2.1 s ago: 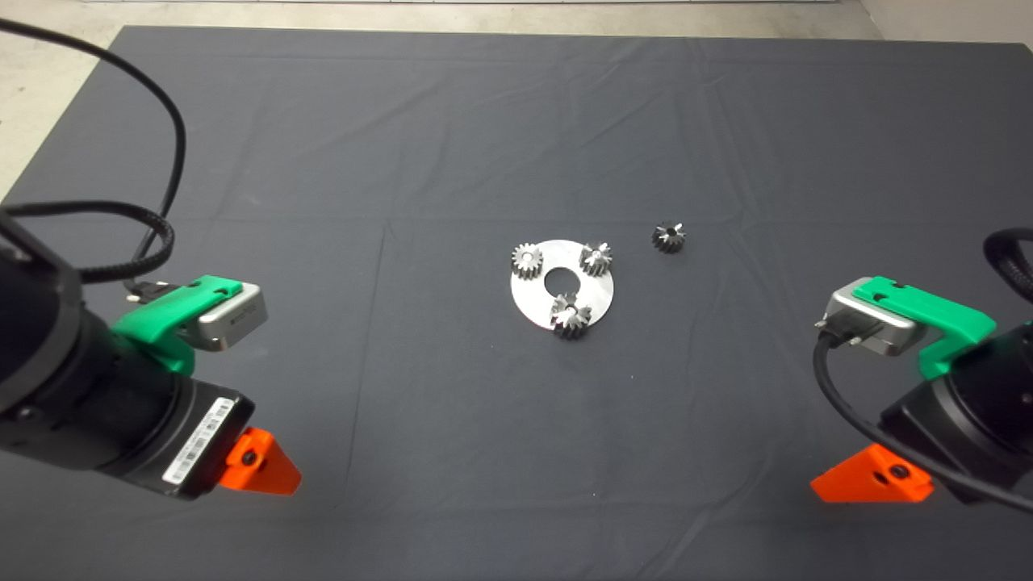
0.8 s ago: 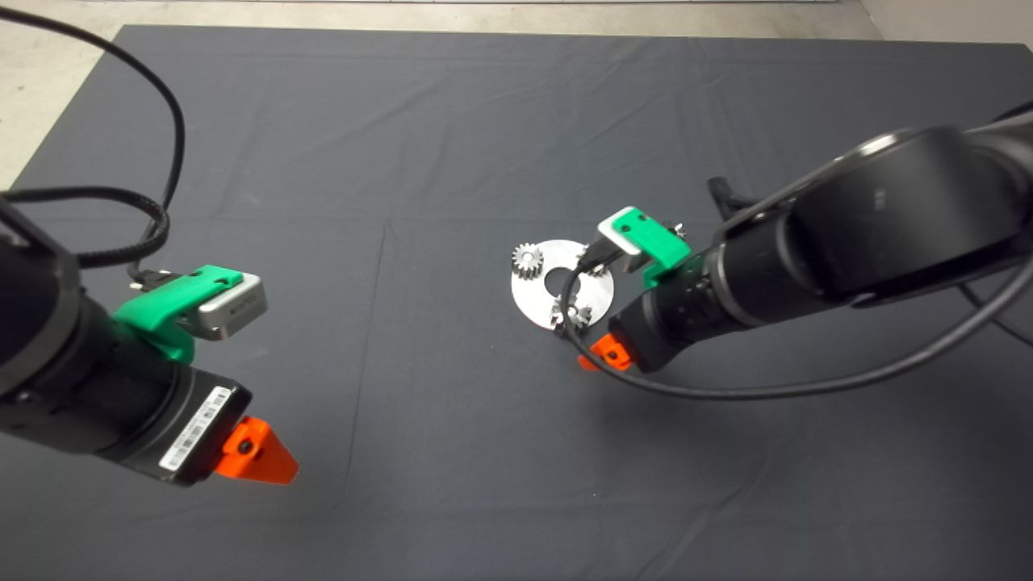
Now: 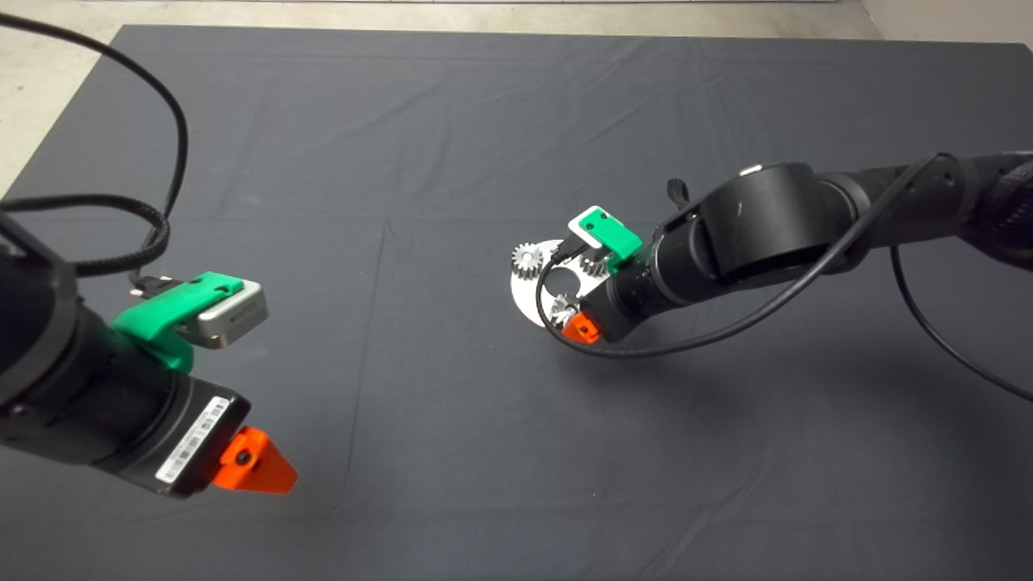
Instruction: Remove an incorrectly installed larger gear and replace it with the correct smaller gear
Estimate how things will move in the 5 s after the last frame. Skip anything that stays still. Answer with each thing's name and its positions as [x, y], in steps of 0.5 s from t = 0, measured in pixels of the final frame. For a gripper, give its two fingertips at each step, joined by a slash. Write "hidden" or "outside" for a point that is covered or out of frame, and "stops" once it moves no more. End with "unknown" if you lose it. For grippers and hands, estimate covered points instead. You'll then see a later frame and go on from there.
robot's right gripper: [570, 327]/[625, 285] [567, 333]/[621, 291] [552, 337]/[605, 294] [548, 333]/[601, 294] [531, 335]/[584, 295] [536, 333]/[589, 294] [550, 329]/[603, 291] [553, 327]/[603, 292] [555, 327]/[600, 295] [554, 326]/[595, 298] [557, 324]/[592, 300]

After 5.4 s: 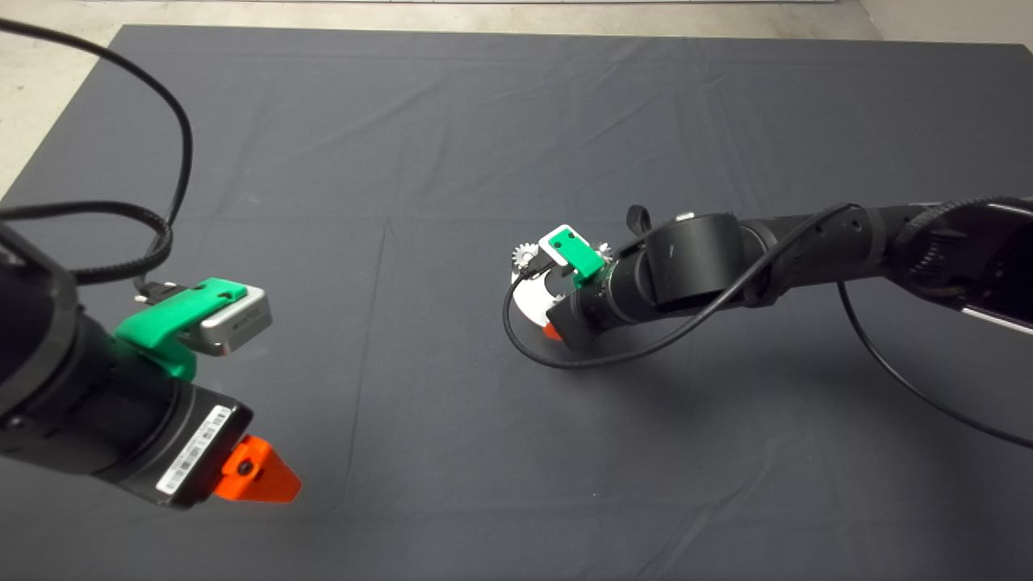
large silver gear: [570, 316] [570, 316] [570, 316] [570, 316] [570, 316] [570, 316] [569, 315] [567, 312] [566, 311] [564, 294] [620, 286]
robot's right gripper: [551, 326]/[586, 301] [551, 326]/[586, 301] [553, 326]/[588, 301] [553, 325]/[588, 301] [557, 332]/[587, 311] [558, 327]/[586, 309] [556, 325]/[582, 308] [556, 325]/[581, 309] [555, 330]/[579, 313] [553, 287]/[578, 269] [623, 291]/[648, 278]

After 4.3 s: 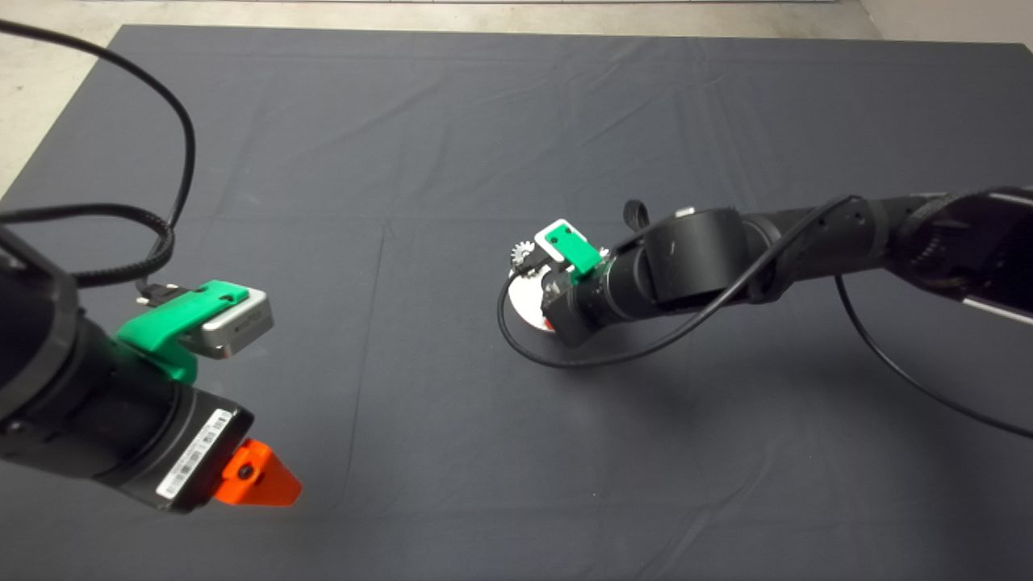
large silver gear: [563, 302] [572, 286] [675, 287] [683, 308] [692, 328] [698, 341] stops
robot's left gripper: [194, 454]/[298, 492] [194, 454]/[298, 492] [203, 451]/[306, 491] [209, 447]/[313, 485] stops
robot's right gripper: [553, 317]/[577, 299] [568, 302]/[592, 286] [670, 300]/[696, 288] [686, 352]/[711, 341] [691, 351]/[717, 340] [693, 351]/[725, 337] [694, 309]/[737, 289] [679, 270]/[730, 252] [670, 251]/[728, 235] [664, 248]/[729, 232] [664, 235]/[730, 224]

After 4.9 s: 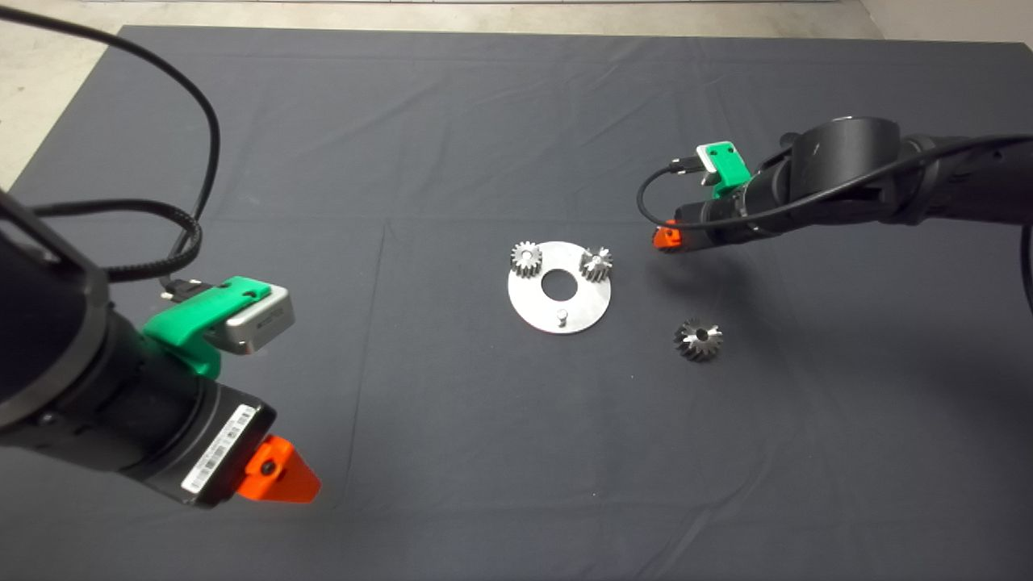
robot's right gripper: [663, 238]/[730, 228] [665, 229]/[731, 221] [656, 233]/[719, 227] [656, 228]/[717, 224] [657, 227]/[719, 223] [657, 231]/[719, 227] [654, 230]/[712, 227] [644, 229]/[696, 226] [647, 229]/[693, 226] [652, 238]/[694, 236] [655, 238]/[691, 236]

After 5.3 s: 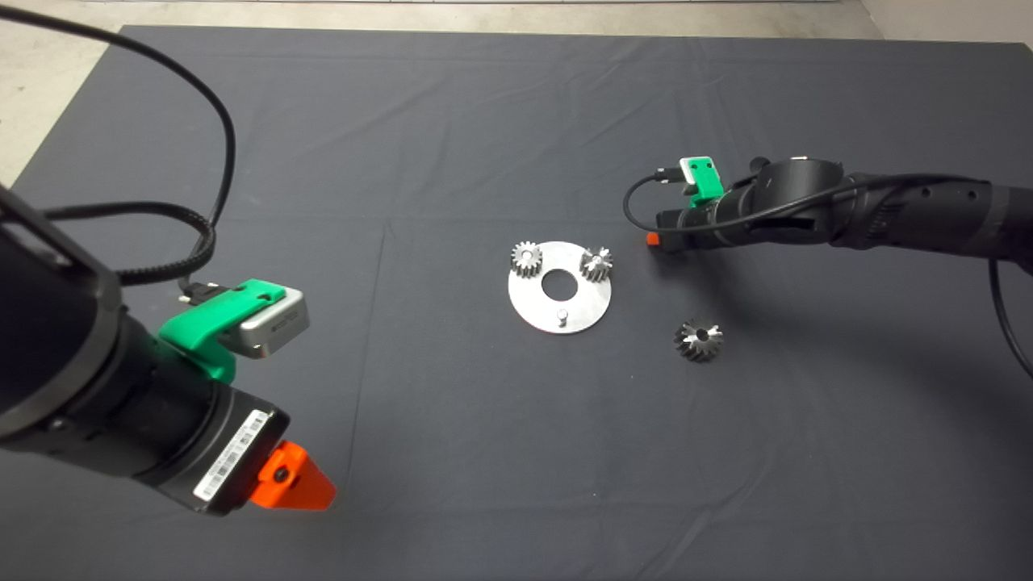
robot's right gripper: [655, 236]/[691, 234] [657, 231]/[690, 228] [660, 232]/[686, 230] [659, 230]/[684, 229] [658, 234]/[682, 232] [669, 233]/[695, 227] [637, 240]/[664, 230] [573, 276]/[598, 264] [556, 293]/[581, 280] [552, 317]/[576, 303] [549, 331]/[572, 316]

